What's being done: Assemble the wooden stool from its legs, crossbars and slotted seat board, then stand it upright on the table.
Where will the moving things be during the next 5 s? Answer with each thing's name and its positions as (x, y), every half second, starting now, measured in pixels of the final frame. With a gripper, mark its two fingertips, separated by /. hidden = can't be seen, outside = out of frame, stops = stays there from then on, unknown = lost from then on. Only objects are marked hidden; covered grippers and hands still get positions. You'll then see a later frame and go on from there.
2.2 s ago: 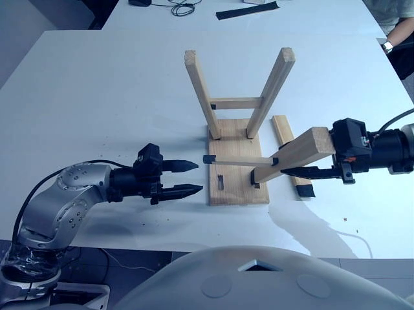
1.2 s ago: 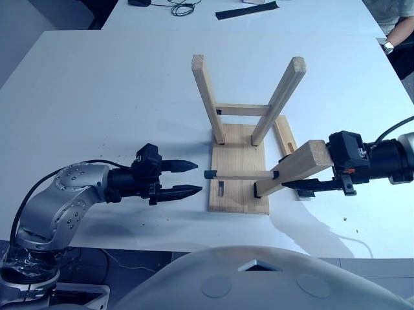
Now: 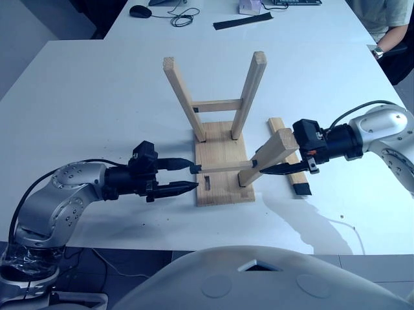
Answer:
wooden leg: (289, 155) (292, 155) (291, 154) (294, 153) (318, 148) (294, 142) (281, 152) (286, 149) stops
left gripper: (195, 164)/(199, 184) (158, 151)/(166, 167) (148, 147)/(159, 161) (151, 142)/(162, 157) (149, 139)/(161, 154) (151, 139)/(163, 154) (152, 138)/(164, 152) stops
right gripper: (256, 152)/(259, 171) (289, 134)/(286, 166) (314, 155)/(289, 166) (312, 167)/(292, 172) (325, 163)/(306, 166) (310, 155)/(297, 160) (298, 167)/(284, 169) (310, 150)/(298, 157) (296, 141)/(291, 160) (296, 161)/(280, 171) (298, 161)/(285, 171)

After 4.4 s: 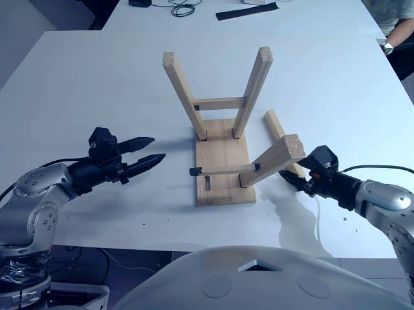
wooden leg: (286, 149) (286, 149) (289, 148) (292, 146) (294, 146) (294, 147) (295, 148) (295, 148) (296, 148) (311, 131) (316, 69)
left gripper: (155, 139)/(166, 154) (155, 139)/(166, 154) (155, 138)/(166, 154) (156, 138)/(167, 153) (157, 138)/(167, 153) (157, 138)/(167, 154) (157, 139)/(168, 154) (158, 138)/(168, 153) (159, 138)/(169, 154) (122, 97)/(138, 107) (137, 40)/(158, 44)
right gripper: (296, 161)/(279, 171) (297, 161)/(283, 172) (302, 159)/(292, 166) (307, 156)/(302, 160) (310, 154)/(303, 158) (312, 153)/(297, 158) (313, 151)/(292, 158) (310, 162)/(289, 166) (312, 162)/(293, 165) (328, 147)/(309, 149) (340, 87)/(320, 96)

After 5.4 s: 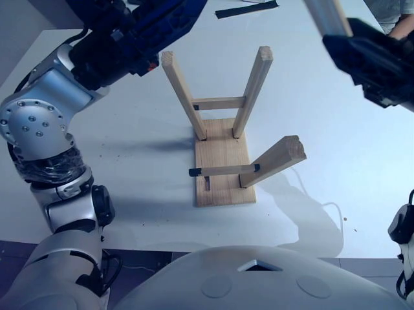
wooden leg: (310, 1) (270, 27) (251, 40) (236, 50) (199, 43) (150, 60) (143, 146) (165, 165) (172, 170) (168, 168) (169, 169)
left gripper: (191, 0)/(211, 0) (234, 0)/(254, 6) (268, 0)/(277, 5) (256, 16)/(261, 35) (212, 18)/(221, 29) (155, 43)/(168, 50) (159, 134)/(164, 154) (178, 151)/(185, 171) (185, 154)/(193, 175) (184, 154)/(189, 177) (186, 157)/(189, 180)
right gripper: (343, 19)/(323, 37) (316, 54)/(302, 79) (304, 72)/(296, 103) (288, 83)/(284, 111) (299, 81)/(296, 107) (330, 98)/(321, 127) (334, 137)/(324, 167) (330, 134)/(324, 167) (326, 133)/(323, 167) (324, 139)/(320, 173) (323, 140)/(317, 175)

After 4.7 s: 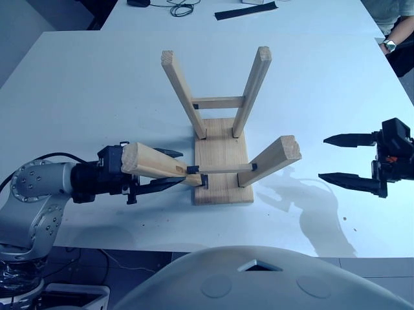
slotted wooden seat board: (221, 160) (224, 161) (224, 161) (225, 160) (228, 163) (228, 163) (228, 163) (227, 163) (227, 157) (227, 148) (228, 140)
wooden leg: (166, 168) (171, 170) (174, 169) (177, 167) (182, 174) (182, 172) (183, 176) (184, 180) (190, 170) (197, 155) (203, 142)
wooden leg: (268, 161) (274, 161) (277, 160) (279, 158) (287, 159) (287, 159) (285, 160) (283, 161) (281, 152) (280, 140) (278, 130)
wooden leg: (185, 97) (186, 99) (186, 99) (187, 99) (188, 104) (188, 104) (187, 104) (186, 103) (188, 97) (189, 88) (191, 80)
wooden leg: (251, 93) (252, 94) (252, 93) (252, 92) (253, 93) (253, 93) (253, 94) (252, 94) (252, 88) (251, 80) (251, 73)
wooden crossbar: (222, 169) (227, 170) (230, 170) (232, 169) (240, 172) (240, 172) (238, 172) (236, 172) (237, 163) (238, 151) (239, 140)
wooden crossbar: (218, 103) (219, 104) (219, 104) (220, 103) (221, 106) (221, 106) (220, 106) (220, 106) (220, 99) (221, 91) (221, 84)
left gripper: (183, 154)/(187, 178) (188, 158)/(191, 182) (191, 155)/(194, 179) (193, 152)/(197, 175) (198, 160)/(202, 184) (197, 158)/(201, 182) (199, 162)/(203, 186) (201, 166)/(205, 189) (206, 157)/(210, 179) (210, 144)/(214, 164) (214, 133)/(218, 151)
right gripper: (323, 141)/(318, 176) (323, 139)/(317, 174) (321, 138)/(315, 172) (319, 137)/(312, 170) (317, 138)/(310, 172) (313, 141)/(306, 177) (311, 141)/(303, 178) (308, 141)/(300, 178) (301, 139)/(293, 176) (293, 137)/(285, 174) (286, 134)/(277, 171)

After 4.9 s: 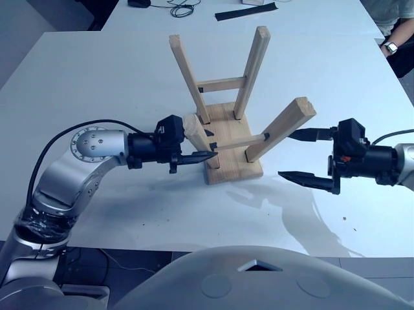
slotted wooden seat board: (228, 141) (227, 136) (226, 132) (226, 131) (224, 134) (224, 134) (224, 134) (226, 134) (230, 131) stops
wooden leg: (203, 144) (203, 136) (199, 127) (184, 118) (185, 126) (185, 126) (185, 126) (188, 126) (198, 126) (199, 129) (210, 133)
wooden leg: (279, 131) (277, 124) (271, 120) (256, 126) (261, 130) (261, 130) (261, 130) (263, 129) (272, 124) (273, 123) (278, 121)
wooden leg: (191, 81) (192, 77) (195, 71) (206, 64) (202, 68) (202, 68) (202, 68) (202, 68) (202, 68) (198, 69) (196, 75)
wooden leg: (251, 74) (251, 70) (253, 68) (263, 70) (261, 72) (261, 72) (261, 72) (261, 72) (261, 68) (257, 67) (254, 68)
wooden crossbar: (239, 141) (238, 134) (234, 128) (220, 127) (223, 133) (223, 133) (223, 133) (225, 133) (234, 131) (234, 131) (243, 132)
wooden crossbar: (221, 85) (222, 80) (225, 76) (234, 74) (231, 77) (231, 77) (231, 77) (231, 76) (231, 74) (227, 75) (225, 78)
left gripper: (214, 134)/(218, 153) (214, 127)/(217, 144) (210, 123)/(213, 141) (197, 137)/(201, 157) (201, 149)/(208, 178) (163, 119)/(182, 136) (131, 85)/(157, 96) (118, 85)/(151, 92) (142, 76)/(174, 88) (102, 105)/(133, 115) (179, 102)/(204, 123)
right gripper: (287, 135)/(278, 172) (283, 128)/(273, 163) (276, 124)/(266, 159) (260, 132)/(256, 170) (270, 142)/(266, 180) (307, 125)/(287, 154) (365, 91)/(326, 98) (365, 95)/(324, 95) (337, 89)/(307, 95) (396, 96)/(374, 96) (321, 87)/(286, 97)

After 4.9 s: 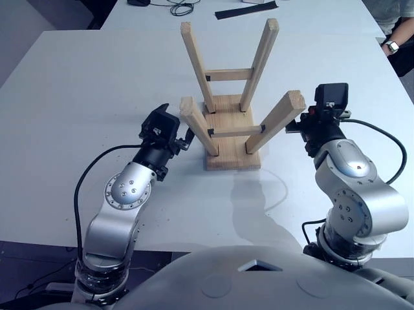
slotted wooden seat board: (230, 132) (235, 142) (239, 144) (236, 143) (234, 143) (228, 143) (227, 153) (230, 155) (232, 156) stops
wooden leg: (201, 129) (246, 153) (252, 156) (250, 155) (248, 154) (179, 122) (176, 141) (181, 148) (185, 155) (191, 128) (196, 92)
wooden leg: (274, 123) (294, 114) (300, 115) (296, 113) (294, 113) (271, 143) (276, 156) (283, 156) (290, 156) (294, 132) (297, 102)
wooden leg: (199, 69) (182, 101) (186, 103) (184, 104) (182, 104) (205, 76) (197, 89) (196, 94) (195, 98) (199, 97) (204, 96)
wooden leg: (259, 67) (234, 72) (236, 72) (233, 73) (231, 73) (280, 93) (277, 99) (277, 99) (277, 99) (275, 100) (273, 101)
wooden crossbar: (236, 131) (268, 135) (274, 136) (271, 135) (269, 134) (272, 119) (269, 130) (272, 130) (275, 130) (278, 120) (281, 108)
wooden crossbar: (229, 75) (212, 92) (214, 94) (212, 95) (210, 95) (197, 103) (192, 118) (194, 123) (196, 128) (199, 116) (202, 101)
left gripper: (169, 103)/(193, 124) (222, 98)/(247, 121) (213, 92)/(238, 117) (134, 102)/(155, 118) (173, 103)/(185, 123) (171, 123)/(182, 144) (166, 146)/(178, 158) (168, 149)/(181, 162) (170, 153)/(184, 166) (167, 149)/(181, 163) (162, 144)/(177, 158)
right gripper: (322, 87)/(287, 98) (318, 88)/(285, 93) (349, 83)/(316, 91) (334, 137)/(309, 156) (283, 150)/(267, 170) (290, 132)/(272, 155) (294, 145)/(274, 165) (301, 155)/(284, 171) (307, 164)/(294, 177) (308, 160)/(295, 174) (307, 152)/(294, 168)

